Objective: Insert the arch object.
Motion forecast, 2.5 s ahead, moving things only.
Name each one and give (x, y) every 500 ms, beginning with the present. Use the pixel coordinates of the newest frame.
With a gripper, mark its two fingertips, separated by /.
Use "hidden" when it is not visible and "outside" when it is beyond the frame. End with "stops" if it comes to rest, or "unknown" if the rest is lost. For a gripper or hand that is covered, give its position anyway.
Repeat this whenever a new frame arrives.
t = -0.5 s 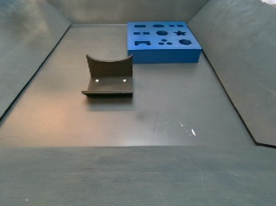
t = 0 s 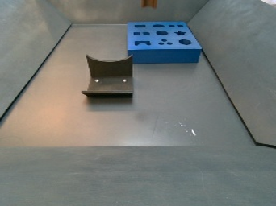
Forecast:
brown arch peg: (149, 3) (143, 12) (142, 18) (143, 21) (144, 24) (143, 27)
robot gripper: outside outside (132, 2)/(152, 2) (133, 7)/(154, 7) (135, 17)/(155, 17) (133, 22)/(152, 22)

